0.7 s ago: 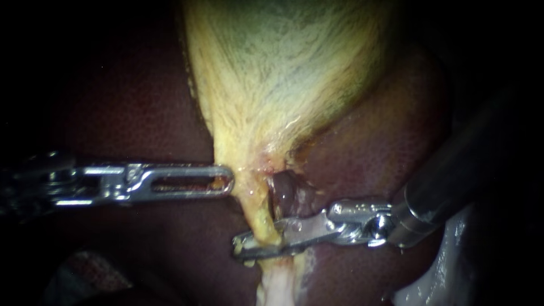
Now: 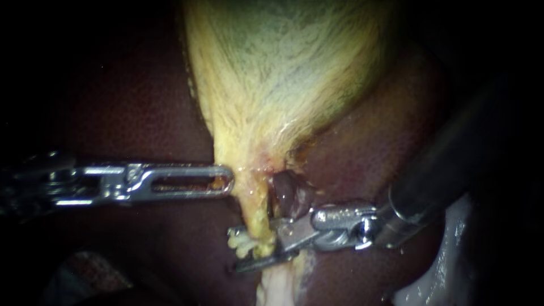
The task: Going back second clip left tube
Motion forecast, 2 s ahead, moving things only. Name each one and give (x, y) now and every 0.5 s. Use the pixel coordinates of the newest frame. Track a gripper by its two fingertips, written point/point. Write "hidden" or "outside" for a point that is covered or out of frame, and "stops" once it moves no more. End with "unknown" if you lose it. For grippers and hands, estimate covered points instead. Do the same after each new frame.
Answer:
right gripper: (230, 233)/(234, 269) (244, 222)/(243, 266) (257, 211)/(252, 262) (283, 196)/(279, 250) (316, 179)/(318, 232)

